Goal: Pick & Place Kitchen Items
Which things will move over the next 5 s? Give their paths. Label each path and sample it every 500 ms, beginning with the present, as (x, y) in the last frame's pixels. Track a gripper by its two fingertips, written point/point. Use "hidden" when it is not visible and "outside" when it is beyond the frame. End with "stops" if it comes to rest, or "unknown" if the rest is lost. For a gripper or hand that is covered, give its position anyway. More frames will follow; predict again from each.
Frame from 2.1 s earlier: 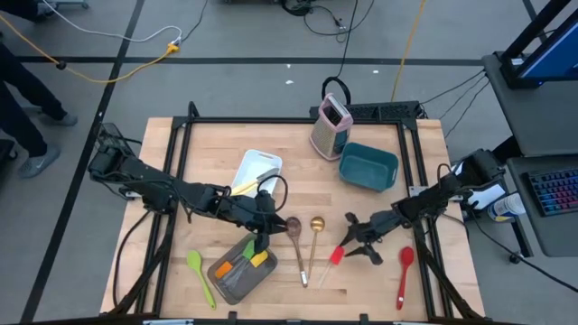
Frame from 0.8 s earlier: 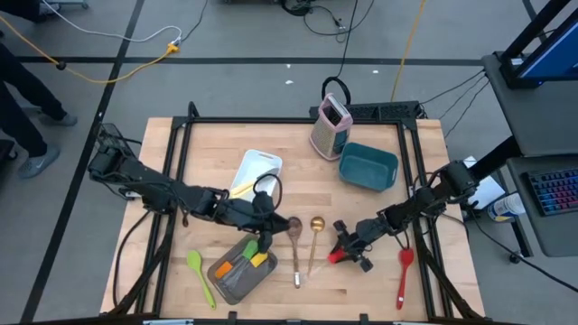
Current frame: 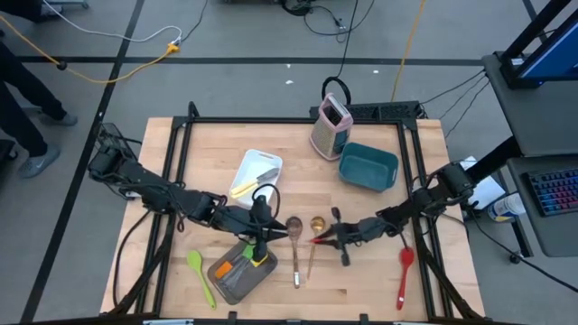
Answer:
red spatula with clear handle: (308, 242) (297, 246) (297, 245) (296, 244) (296, 244) (295, 243) (284, 250) (272, 258) (253, 261) (250, 265) (256, 270)
robot's left gripper: (288, 230)/(288, 236) (289, 243)/(289, 249) (294, 242)/(294, 248) (291, 242)/(290, 248) (287, 240)/(287, 245) (287, 240)/(287, 241) (283, 250)/(283, 250) (265, 255)/(265, 256) (241, 262)/(241, 262) (239, 269)/(239, 270) (251, 280)/(252, 281)
robot's right gripper: (315, 242)/(315, 241) (304, 247)/(304, 244) (304, 246)/(304, 243) (304, 245)/(304, 243) (304, 245)/(304, 244) (304, 245)/(304, 243) (305, 250)/(304, 241) (307, 258)/(306, 249) stops

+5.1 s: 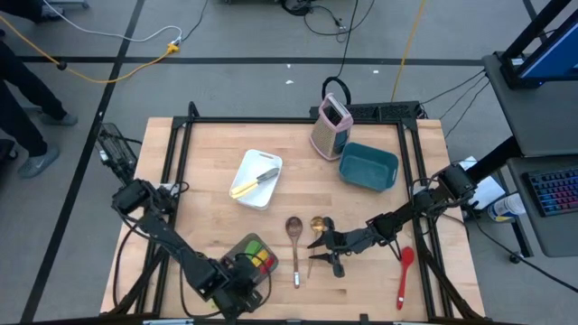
gold spoon: (314, 242) (314, 242) (314, 242) (314, 242) (314, 242) (314, 244) (315, 246) (325, 224) (352, 191) (371, 168) (370, 173)
robot's left gripper: (254, 282)/(255, 284) (246, 281)/(249, 286) (262, 257)/(264, 261) (266, 246)/(268, 249) (266, 246)/(268, 249) (266, 246)/(268, 249) (266, 246)/(268, 249) (266, 246)/(268, 249) (266, 245)/(268, 249) (268, 239)/(270, 243) (268, 239)/(270, 243)
robot's right gripper: (309, 258)/(307, 249) (309, 257)/(307, 249) (307, 238)/(308, 230) (311, 224)/(315, 218) (315, 220)/(318, 214) (316, 226)/(318, 222) (315, 224)/(315, 224) (327, 197)/(327, 197) (359, 167)/(359, 167) (373, 149)/(373, 149) (367, 158)/(367, 158)

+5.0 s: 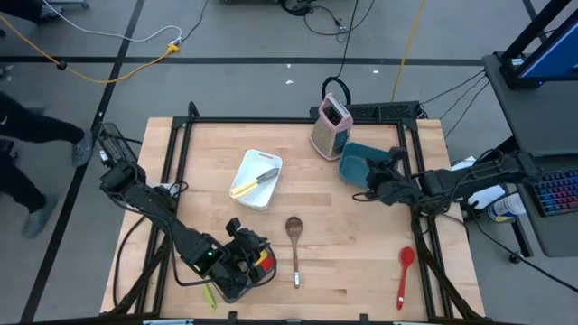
teal container: (368, 166) (377, 181) (379, 181) stops
robot's left gripper: (268, 239)/(270, 243) (268, 240)/(270, 243) (268, 240)/(270, 243) (268, 240)/(270, 243) (268, 240)/(270, 243) (268, 240)/(270, 243) (267, 244)/(269, 248) (265, 260)/(267, 263) (237, 263)/(240, 265) (210, 278)/(214, 279) (198, 284)/(202, 285)
robot's right gripper: (367, 158)/(367, 158) (364, 159)/(364, 159) (357, 166)/(358, 165) (356, 167)/(357, 164) (352, 167)/(356, 159) (324, 195)/(324, 185) (319, 233)/(319, 223) (313, 244)/(312, 234) (314, 244)/(312, 234) stops

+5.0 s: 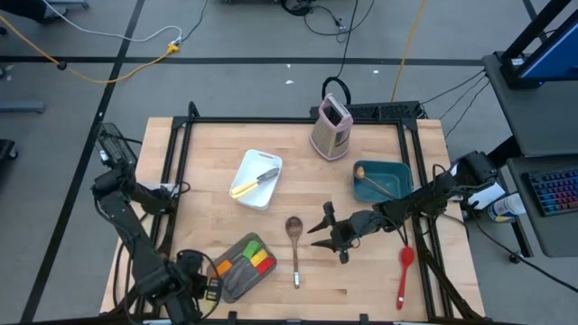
green spoon: (200, 275) (200, 275) (200, 275) (200, 276) (201, 276) (201, 275) (199, 271) (204, 255) (216, 232) (250, 212) (288, 200)
robot's left gripper: (198, 284)/(202, 285) (191, 285)/(198, 287) (190, 279)/(202, 282) (195, 277)/(206, 281) (198, 278)/(205, 281) (197, 280)/(198, 280) (193, 271)/(194, 272) (184, 254)/(186, 254) (215, 228)/(217, 229) (255, 206)/(256, 207) (293, 194)/(294, 195)
robot's right gripper: (311, 244)/(307, 233) (310, 244)/(307, 234) (310, 244)/(306, 233) (310, 244)/(306, 234) (310, 244)/(306, 234) (310, 244)/(306, 234) (310, 244)/(306, 234) (310, 244)/(306, 234) (307, 243)/(304, 231) (304, 232)/(302, 220) (301, 223)/(301, 212)

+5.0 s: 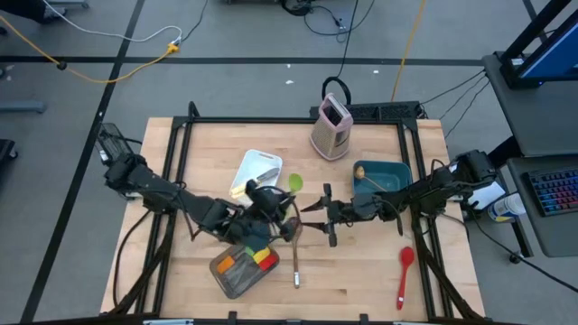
green spoon: (288, 200) (293, 205) (298, 210) (303, 215) (306, 211) (309, 207) (330, 182) (352, 171) (370, 168) (373, 172) (376, 176)
robot's left gripper: (293, 194)/(294, 195) (310, 197)/(312, 198) (309, 204)/(311, 205) (312, 210)/(314, 211) (310, 211)/(311, 212) (309, 213)/(311, 216) (309, 216)/(312, 221) stops
robot's right gripper: (301, 223)/(301, 212) (301, 223)/(301, 212) (300, 214)/(301, 203) (300, 213)/(301, 205) (301, 210)/(301, 208) (303, 211)/(303, 210) (330, 182)/(331, 180) (354, 167)/(355, 166) (379, 172)/(381, 171) (388, 182)/(390, 180) (385, 181)/(388, 179)

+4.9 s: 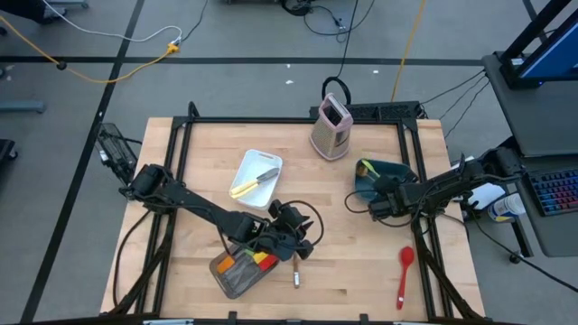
robot's left gripper: (310, 217)/(313, 221) (310, 216)/(313, 221) (310, 216)/(313, 221) (310, 216)/(313, 221) (311, 216)/(314, 221) (311, 216)/(315, 220) (312, 218)/(315, 222) (317, 230)/(320, 234) (318, 231)/(322, 235) (306, 235)/(309, 238) (300, 240)/(303, 243)
robot's right gripper: (387, 182)/(389, 181) (384, 182)/(389, 177) (382, 182)/(387, 177) (380, 179)/(385, 174) (380, 179)/(385, 174) (375, 178)/(380, 174) (350, 177)/(355, 172) (345, 179)/(349, 174) stops

